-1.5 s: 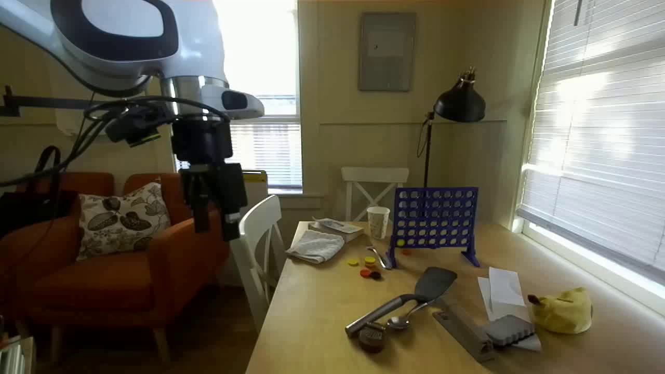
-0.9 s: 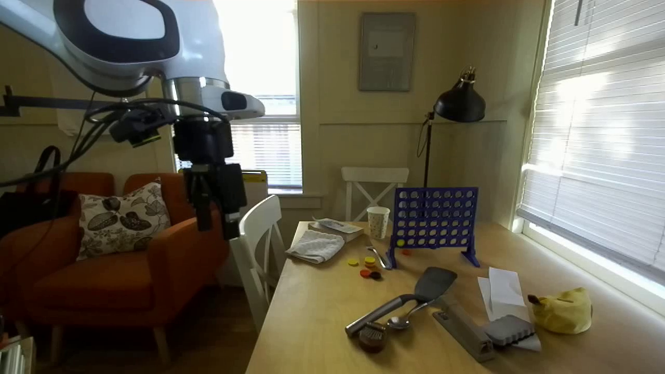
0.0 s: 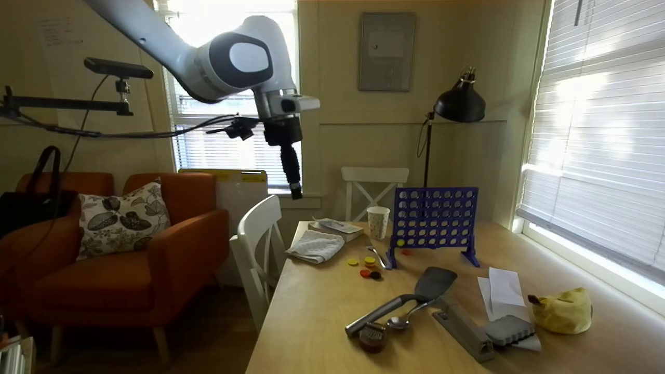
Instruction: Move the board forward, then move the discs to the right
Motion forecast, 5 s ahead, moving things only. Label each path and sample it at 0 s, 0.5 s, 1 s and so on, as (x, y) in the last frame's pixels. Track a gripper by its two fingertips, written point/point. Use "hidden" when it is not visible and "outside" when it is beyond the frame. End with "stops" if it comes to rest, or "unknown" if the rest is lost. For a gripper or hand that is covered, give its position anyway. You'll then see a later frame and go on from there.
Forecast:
blue Connect Four board: (434, 222) (434, 222) (434, 222) (434, 222) (434, 222) (434, 222) (434, 222) (432, 223) (425, 224) (416, 227) (408, 234)
stack of yellow and red discs: (370, 262) (370, 262) (370, 262) (370, 262) (370, 262) (370, 262) (370, 262) (370, 262) (366, 262) (355, 261) (349, 259)
yellow disc: (353, 263) (353, 263) (353, 263) (353, 263) (353, 263) (353, 263) (353, 263) (353, 263) (353, 263) (346, 261) (340, 259)
gripper: (299, 199)/(297, 189) (330, 188)/(327, 178) (332, 189)/(330, 179) (354, 190)/(352, 179) (384, 188)/(381, 177) (398, 194)/(394, 184) (402, 193)/(399, 188) (400, 191)/(399, 189) (390, 191)/(390, 189) (378, 192)/(379, 190) (367, 194)/(370, 192)

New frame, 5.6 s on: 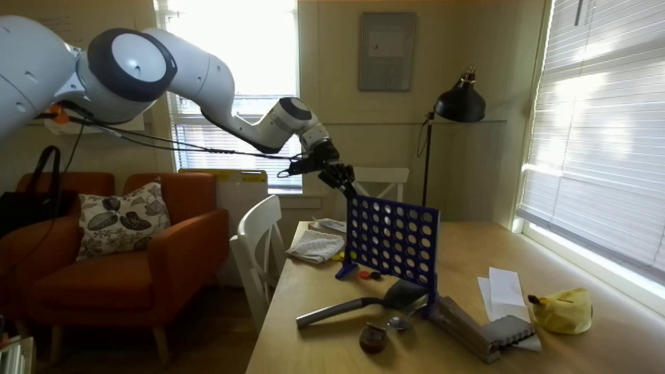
gripper: (352, 196)/(356, 195) (348, 197)/(352, 196) (343, 202)/(355, 199) (339, 175)/(356, 169) (328, 173)/(340, 170) (332, 203)/(342, 197) (332, 215)/(340, 208) (332, 228)/(341, 220) (332, 239)/(343, 230) (336, 249)/(348, 239) (339, 257)/(350, 246)

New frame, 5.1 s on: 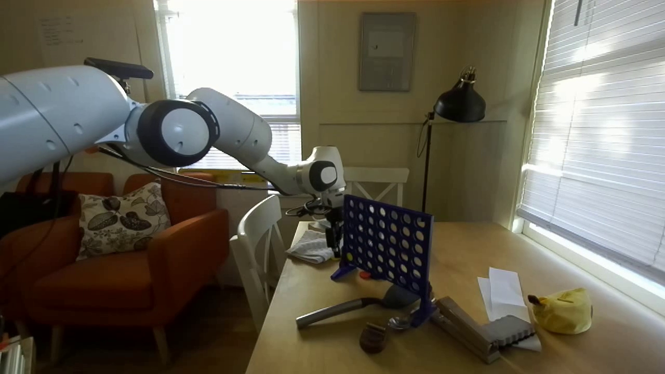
stack of yellow and red discs: hidden hidden hidden (342, 245) (334, 243) (320, 239) (310, 250) (303, 264) (312, 265) (321, 271) (325, 283)
gripper: (339, 258)/(350, 247) (342, 261)/(351, 250) (345, 262)/(349, 257) (344, 257)/(348, 252) (340, 240)/(343, 235) (322, 241)/(322, 236) (304, 251)/(304, 246) (296, 267)/(298, 260) (321, 269)/(325, 262) (320, 274)/(324, 267) (324, 288)/(328, 281)

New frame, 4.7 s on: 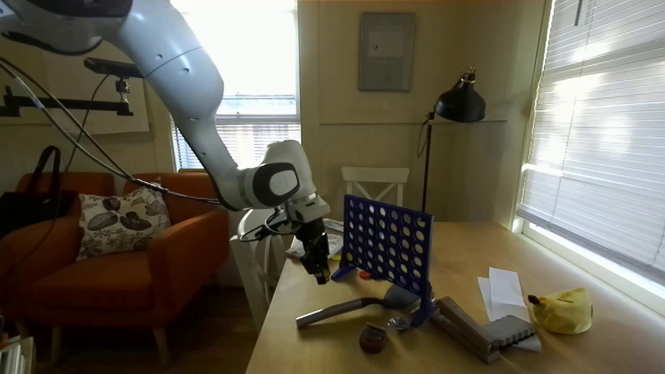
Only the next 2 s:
stack of yellow and red discs: (323, 277) (327, 287) (326, 292) stops
gripper: (322, 282)/(326, 275) (326, 292)/(329, 284) (325, 301)/(328, 291) (325, 287)/(330, 268) (305, 260)/(313, 246)

